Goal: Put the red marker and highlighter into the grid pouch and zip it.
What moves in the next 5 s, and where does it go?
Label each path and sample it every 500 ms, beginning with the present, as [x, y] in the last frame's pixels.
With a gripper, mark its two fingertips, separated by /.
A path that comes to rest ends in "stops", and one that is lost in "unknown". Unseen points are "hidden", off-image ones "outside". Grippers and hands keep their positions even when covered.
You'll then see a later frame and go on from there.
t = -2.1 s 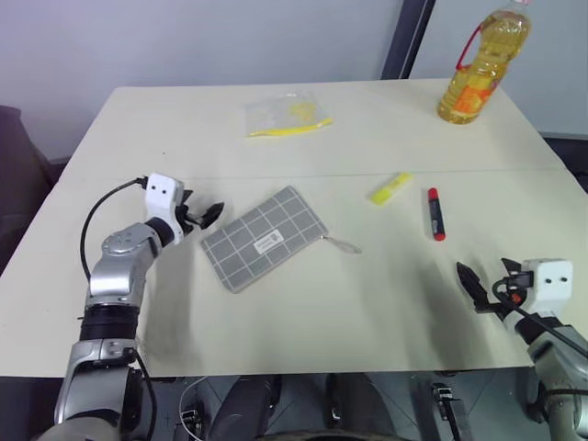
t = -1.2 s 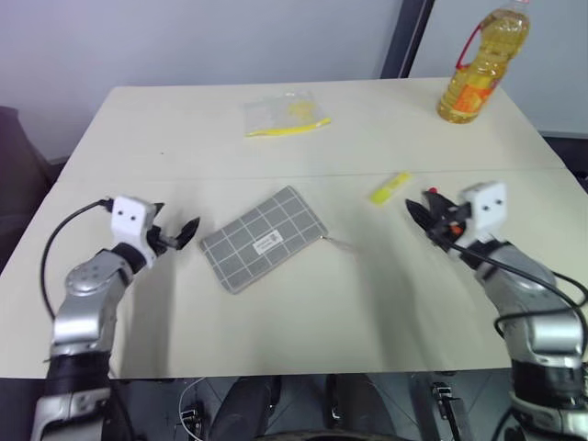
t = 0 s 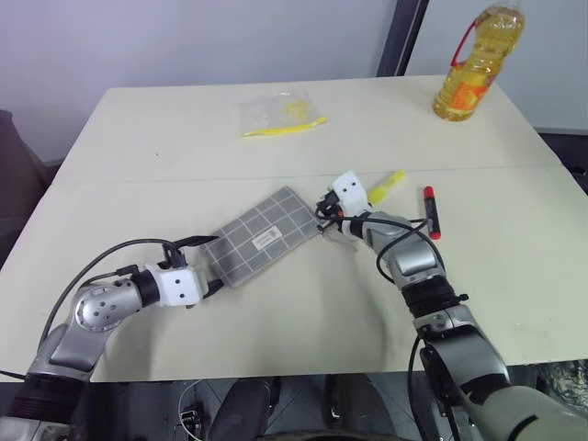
grey grid pouch: [262, 236] [250, 239] [256, 228] [269, 209] [272, 198] [280, 201] [298, 196] [304, 186] [285, 177] stops
left gripper: [220, 237]/[225, 281] [226, 235]/[232, 281] [235, 235]/[241, 262] [245, 228]/[250, 234] [246, 217]/[252, 221] [253, 214]/[260, 219] [269, 207]/[275, 211] [285, 203]/[289, 207] [264, 194]/[268, 199] [257, 196]/[261, 200] [259, 196]/[264, 201]
right gripper: [315, 210]/[322, 203] [302, 213]/[309, 208] [320, 202]/[334, 195] [354, 183]/[379, 171] [340, 193]/[367, 172] [322, 191]/[336, 183] [304, 212]/[310, 208] [295, 225]/[305, 217] [342, 197]/[366, 180] [367, 183]/[393, 181] [373, 182]/[386, 182]

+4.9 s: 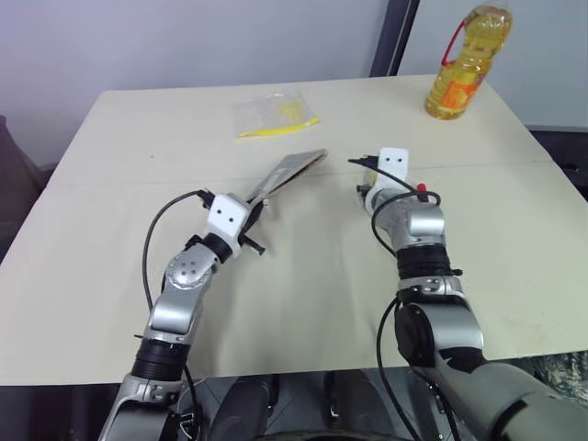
grey grid pouch: [283, 176] [284, 175] [289, 175] [293, 179] [310, 219] [313, 213] [318, 195] [317, 190] [315, 186] [314, 185] [317, 190]
yellow highlighter: [378, 184] [389, 156] [350, 164] [344, 181] [343, 229] [336, 218] [333, 194] [330, 188] [327, 182] [326, 180] [332, 187]
red and black marker: [426, 210] hidden hidden [426, 210] [426, 210] [426, 210] hidden hidden [370, 200] [362, 199] [355, 205]
left gripper: [259, 197]/[264, 201] [260, 195]/[266, 198] [266, 191]/[273, 195] [269, 197]/[276, 200] [290, 232]/[290, 239] [291, 229]/[294, 235] [289, 212]/[295, 218] [288, 206]/[294, 211] [286, 200]/[293, 204] [286, 198]/[292, 202] [289, 202]/[294, 209]
right gripper: [369, 186]/[383, 186] [386, 169]/[397, 166] [350, 185]/[367, 175] [347, 198]/[361, 186] [343, 238]/[350, 224] [356, 233]/[379, 203] [387, 210]/[418, 188] [384, 213]/[405, 196] [382, 215]/[393, 204] [375, 214]/[382, 205] [368, 217]/[376, 207]

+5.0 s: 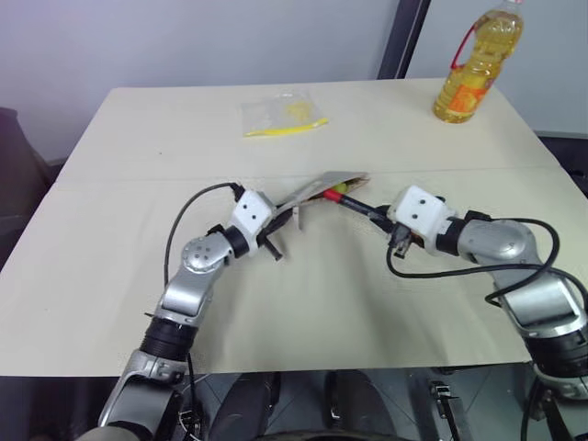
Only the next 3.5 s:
grey grid pouch: [317, 190] [337, 216] [333, 199] [341, 181] [336, 178] [330, 190] [322, 198] [338, 232]
yellow highlighter: [332, 187] hidden [360, 193] [366, 159] [361, 156] hidden hidden hidden
red and black marker: [355, 205] [336, 231] [334, 199] hidden hidden hidden hidden hidden
left gripper: [289, 202]/[294, 209] [310, 229]/[311, 237] [301, 208]/[309, 213] [309, 186]/[316, 191] [308, 186]/[315, 190] [303, 190]/[311, 193] [277, 199]/[299, 202] [245, 231]/[265, 251]
right gripper: [368, 217]/[376, 207] [342, 235]/[343, 227] [360, 206]/[376, 173] [321, 222]/[337, 202] [324, 203]/[328, 198] [390, 167]/[394, 164] [410, 175]/[419, 166] [406, 214]/[435, 190]

